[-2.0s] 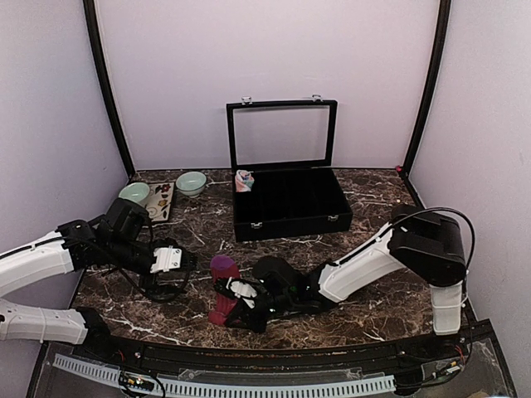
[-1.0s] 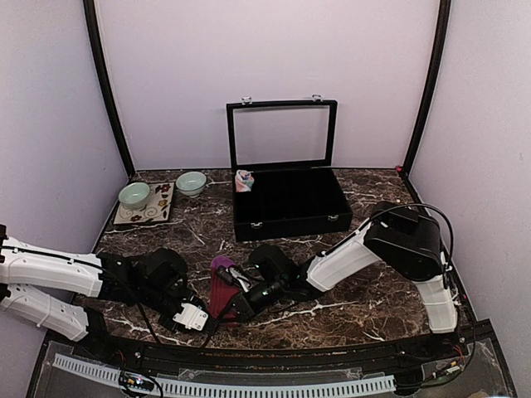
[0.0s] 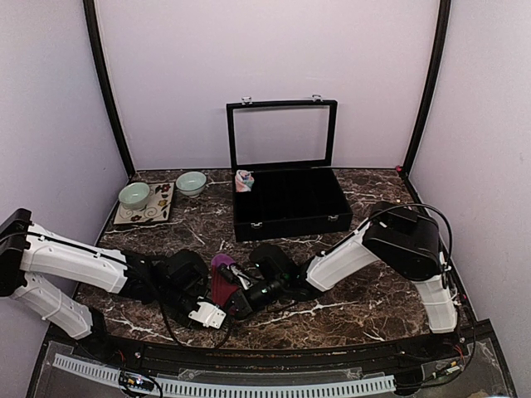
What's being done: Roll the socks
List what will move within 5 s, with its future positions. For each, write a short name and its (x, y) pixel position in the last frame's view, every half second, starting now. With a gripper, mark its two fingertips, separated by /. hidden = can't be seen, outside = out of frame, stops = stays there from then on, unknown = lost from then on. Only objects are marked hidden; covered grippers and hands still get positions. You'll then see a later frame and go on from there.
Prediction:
robot's left gripper: (216, 315)/(213, 319) (221, 317)/(220, 319) (224, 317)/(223, 318) (226, 316)/(225, 317) (228, 319)/(227, 320) (226, 323)/(225, 324) (223, 325)/(223, 326) (224, 323)/(222, 326) (188, 293)/(187, 308) (153, 225)/(164, 261) (186, 297)/(181, 319)
robot's right gripper: (222, 317)/(223, 317) (221, 314)/(236, 305) (262, 297)/(288, 286) (306, 289)/(338, 274) (247, 332)/(256, 302) (227, 331)/(228, 308) (230, 333)/(230, 317) (231, 327)/(231, 317) (226, 323)/(227, 318) (224, 321)/(224, 318) (217, 318)/(218, 316)

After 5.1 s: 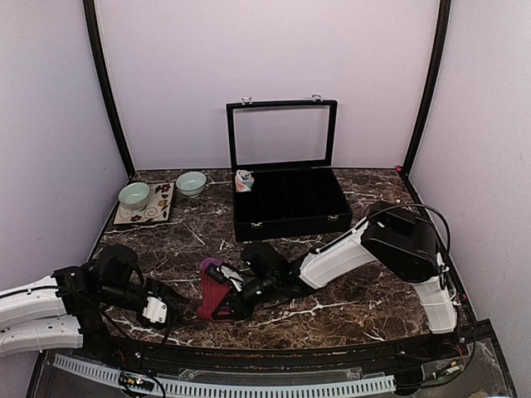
robot's left gripper: (188, 301)/(183, 322) (207, 310)/(203, 322) (209, 311)/(207, 317) (210, 312)/(210, 313) (211, 312)/(210, 313) (216, 307)/(216, 307) (220, 304)/(220, 305) (217, 310)/(217, 311) stops
robot's right gripper: (216, 317)/(218, 316) (216, 317)/(217, 317) (216, 316)/(217, 316) (215, 313)/(221, 311) (231, 311)/(250, 296) (293, 298)/(318, 282) (292, 274)/(315, 251) (228, 316)/(229, 291) (223, 326)/(221, 307) (219, 321)/(218, 306) (222, 319)/(221, 303)

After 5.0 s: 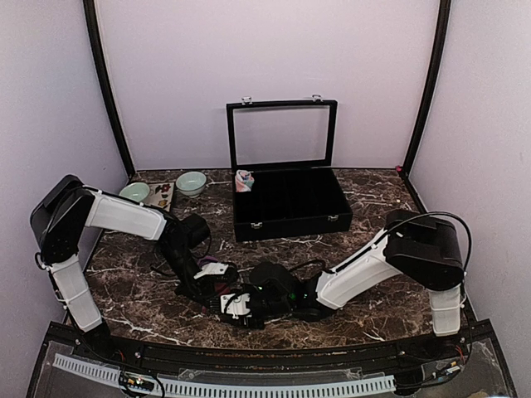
maroon and purple sock: (217, 289) (215, 289) (211, 289) (205, 286) (206, 292) (210, 304) stops
robot's left gripper: (213, 310)/(213, 311) (213, 310)/(213, 311) (210, 304)/(203, 316) (180, 275)/(178, 291) (192, 262)/(194, 275) (212, 272)/(212, 273) (208, 239)/(212, 260) (174, 252)/(174, 271) (191, 318)/(183, 332) (205, 316)/(198, 330) (205, 316)/(201, 326)
robot's right gripper: (222, 319)/(221, 303) (222, 319)/(221, 302) (218, 312)/(217, 301) (214, 308)/(214, 303) (216, 318)/(216, 313) (217, 329)/(217, 325) (214, 331)/(215, 327) (214, 329)/(215, 327) (213, 327)/(215, 327) stops

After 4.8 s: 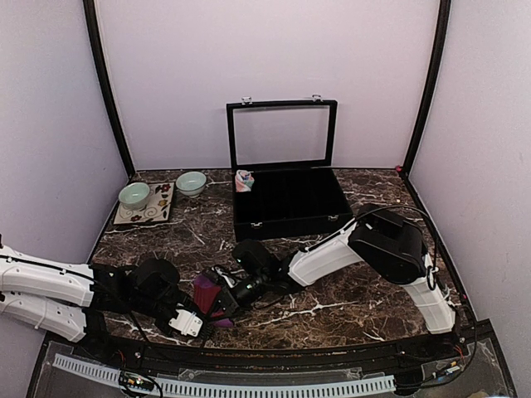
maroon and purple sock: (208, 303) (210, 300) (218, 297) (222, 296) (223, 299) (222, 302) (221, 303) (220, 303) (218, 303) (213, 301) (207, 299)
robot's left gripper: (205, 315)/(199, 328) (208, 315)/(204, 325) (213, 311)/(212, 316) (215, 311)/(213, 315) (217, 310)/(216, 313) (214, 317)/(213, 319) (215, 316)/(214, 318) (216, 314)/(213, 318) (211, 304)/(205, 320) (174, 273)/(172, 301) (184, 300)/(178, 322)
robot's right gripper: (213, 324)/(215, 324) (214, 322)/(217, 322) (219, 317)/(227, 315) (254, 319)/(264, 311) (280, 297)/(311, 274) (245, 326)/(256, 296) (218, 333)/(222, 307) (217, 326)/(220, 309) (216, 319)/(217, 314) (214, 318)/(215, 314) (205, 313)/(206, 311)

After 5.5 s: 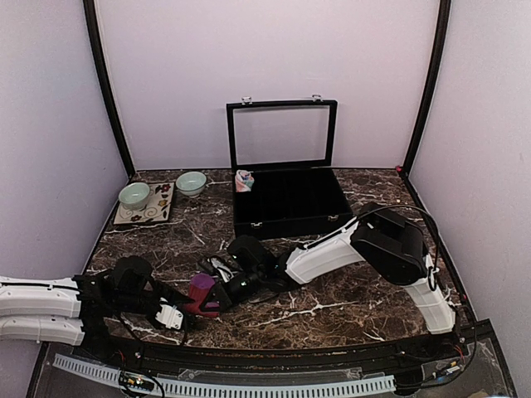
maroon and purple sock: (202, 297) (203, 298) (204, 300) (206, 309) (207, 310) (211, 313) (211, 312) (209, 310) (204, 305) (200, 308) (198, 308)
robot's left gripper: (194, 301)/(189, 318) (198, 309)/(197, 311) (199, 312)/(198, 315) (198, 322)/(197, 325) (199, 321)/(198, 323) (202, 319)/(201, 321) (201, 319)/(200, 321) (201, 316)/(199, 319) (189, 298)/(185, 314) (195, 283)/(194, 289) (203, 286)/(202, 290)
robot's right gripper: (204, 311)/(206, 310) (204, 312)/(209, 311) (221, 299)/(246, 289) (251, 288)/(277, 269) (260, 279)/(283, 259) (226, 345)/(233, 306) (213, 335)/(213, 309) (209, 327)/(209, 317) (207, 323)/(207, 318) (211, 324)/(211, 320) (205, 322)/(206, 318)

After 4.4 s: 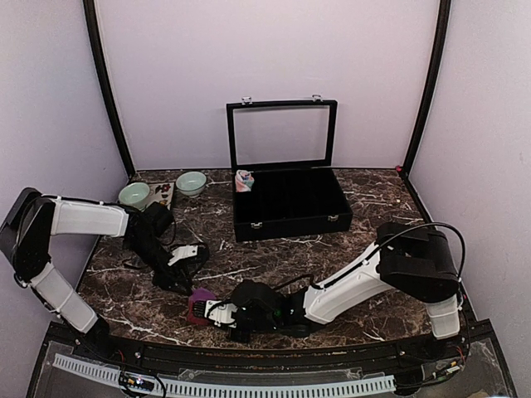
maroon and purple sock: (201, 308) (198, 308) (195, 308) (202, 299) (194, 278) (189, 269) (189, 259) (185, 260) (181, 262) (184, 253) (178, 230)
robot's left gripper: (192, 285)/(191, 293) (202, 288)/(202, 291) (164, 231)/(166, 238) (175, 274)/(171, 293) (188, 267)/(184, 283) (188, 261)/(184, 278) (190, 244)/(188, 258) (186, 244)/(183, 259) (184, 251)/(178, 270) (187, 239)/(185, 255) (186, 225)/(185, 228)
robot's right gripper: (211, 324)/(212, 320) (206, 322)/(207, 318) (203, 321)/(205, 317) (208, 308)/(210, 305) (197, 279)/(200, 278) (193, 271)/(196, 270) (189, 263)/(192, 262) (186, 259)/(189, 258) (183, 262)/(186, 261) (178, 254)/(181, 253) (177, 235)/(186, 234)

